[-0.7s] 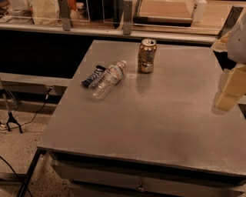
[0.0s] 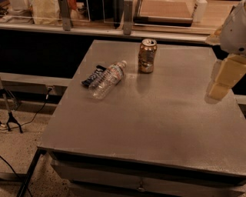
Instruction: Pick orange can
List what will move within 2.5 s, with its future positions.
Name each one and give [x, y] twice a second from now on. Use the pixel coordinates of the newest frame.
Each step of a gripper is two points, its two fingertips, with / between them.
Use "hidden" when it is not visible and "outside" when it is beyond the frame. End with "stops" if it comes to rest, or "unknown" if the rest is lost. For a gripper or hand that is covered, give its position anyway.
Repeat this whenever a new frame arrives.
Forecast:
robot gripper: [211, 101]/[207, 42] [188, 87]/[187, 36] [166, 73]/[168, 31] [148, 64]/[152, 30] [145, 65]/[149, 38] [143, 62]/[146, 46]

